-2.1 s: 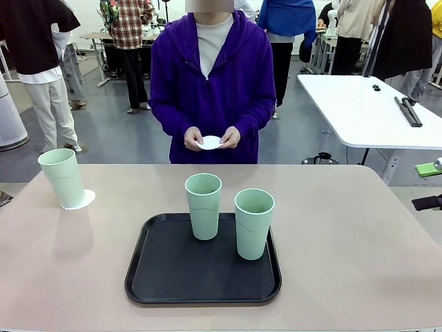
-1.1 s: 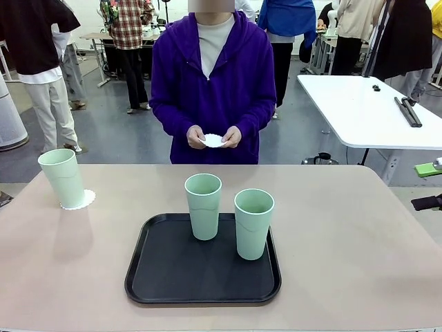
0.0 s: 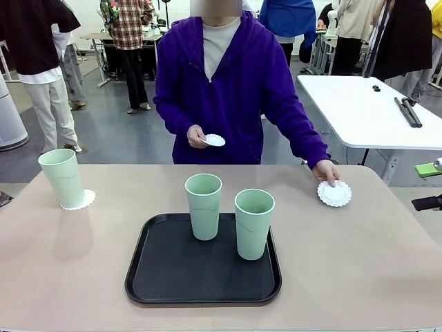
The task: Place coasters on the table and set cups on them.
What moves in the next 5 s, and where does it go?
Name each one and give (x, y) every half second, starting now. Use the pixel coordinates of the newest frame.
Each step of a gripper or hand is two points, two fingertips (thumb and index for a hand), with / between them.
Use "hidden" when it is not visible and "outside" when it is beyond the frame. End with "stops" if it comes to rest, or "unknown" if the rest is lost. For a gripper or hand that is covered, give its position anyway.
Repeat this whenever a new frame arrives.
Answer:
white scalloped coaster: (213, 140) (211, 140) (210, 139) (201, 140) (192, 141) (195, 141) (202, 139) (203, 138) stops
hand on the left: (205, 140)/(209, 144) (203, 140)/(207, 144) (203, 140)/(206, 144) (195, 140)/(199, 144) (188, 141)/(192, 145) (191, 142)/(194, 145) (197, 141)/(201, 144) (198, 139)/(202, 143) stops
hand on the right: (334, 186)/(327, 186) (309, 177)/(303, 179) (237, 145)/(232, 157) (210, 140)/(206, 149) (196, 142)/(194, 146) (199, 142)/(196, 146) (206, 141)/(202, 145) (208, 139)/(204, 144) (210, 138)/(205, 142) stops
robot's right gripper: (414, 204)/(416, 172) (414, 204)/(416, 172) (414, 204)/(416, 172) (414, 204)/(416, 172) (414, 204)/(416, 172) (409, 191)/(410, 165) (373, 163)/(364, 162) (326, 181)/(321, 196) (327, 182)/(322, 197) (314, 177)/(314, 195) (300, 180)/(308, 199)

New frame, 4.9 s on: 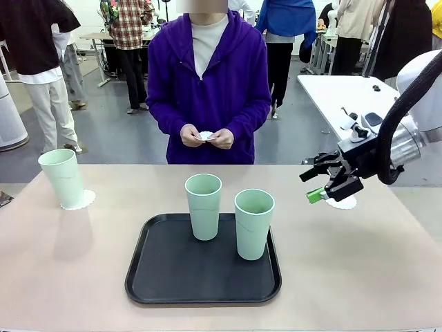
robot's right gripper: (302, 179)/(308, 198) (299, 187)/(308, 208) (300, 186)/(310, 206) (291, 187)/(300, 210) (275, 206)/(282, 225) (264, 212)/(275, 233) (262, 219)/(274, 239) (254, 224)/(267, 244) (247, 223)/(261, 243) (243, 222)/(257, 243) (238, 223)/(253, 243)

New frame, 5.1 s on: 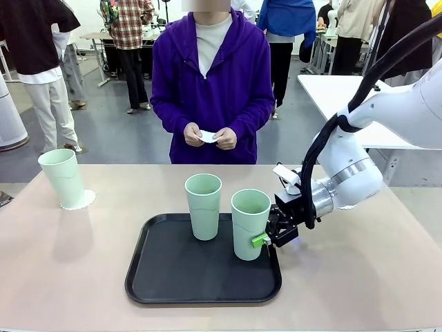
light green cup: (249, 223) (248, 223) (264, 182) (286, 133) (307, 127) (356, 128) (374, 129) (372, 130) (369, 136) (362, 154) (356, 165)
robot's right gripper: (237, 223)/(252, 243) (235, 223)/(248, 241) (249, 188)/(259, 207) (277, 129)/(282, 143) (277, 129)/(282, 143) (344, 128)/(345, 138) (363, 130)/(364, 138) (361, 131)/(362, 138) (358, 140)/(361, 148) (349, 160)/(355, 170) (344, 166)/(350, 176)

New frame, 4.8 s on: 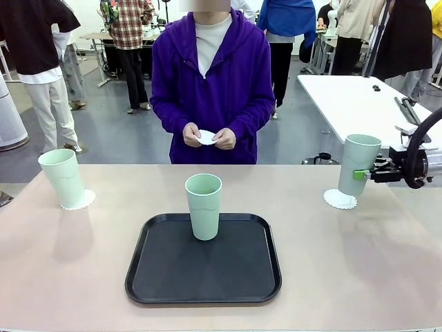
light green cup: (358, 164) (352, 166) (348, 169) (346, 172) (346, 174) stops
robot's right gripper: (346, 165)/(353, 174) (341, 167)/(346, 177) (337, 169)/(341, 179) (336, 173)/(340, 182) (336, 173)/(341, 183) (336, 177)/(342, 188) (337, 176)/(343, 187) (340, 179)/(346, 188) (346, 180)/(352, 189) (359, 181)/(365, 189) (380, 181)/(375, 183)

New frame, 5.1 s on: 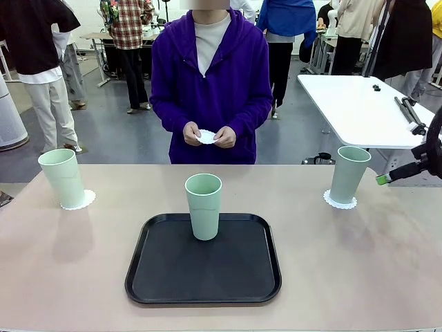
robot's right gripper: (387, 180)/(378, 181) (400, 171)/(381, 167) (407, 146)/(380, 145) (411, 135)/(380, 136) (412, 136)/(381, 137) (412, 136)/(381, 137) (414, 141)/(386, 133) outside/(438, 125) outside outside outside

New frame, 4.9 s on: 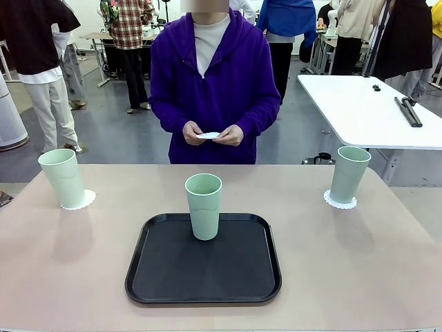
white scalloped coaster: (209, 136) (211, 178) (211, 189) stops
hand on the left: (202, 133)/(207, 139) (205, 131)/(208, 138) (204, 134)/(207, 141) (202, 137)/(205, 144) (196, 138)/(199, 145) (193, 140)/(196, 147) (191, 152)/(189, 158) outside outside outside outside
hand on the right: (219, 136)/(212, 140) (221, 174)/(220, 180) (226, 165)/(223, 170) (234, 161)/(234, 167) outside outside outside outside outside outside outside
robot's right gripper: outside outside outside outside outside outside outside (441, 151)/(439, 132) (376, 136)/(373, 139) (313, 160)/(309, 177) (301, 170)/(297, 187)

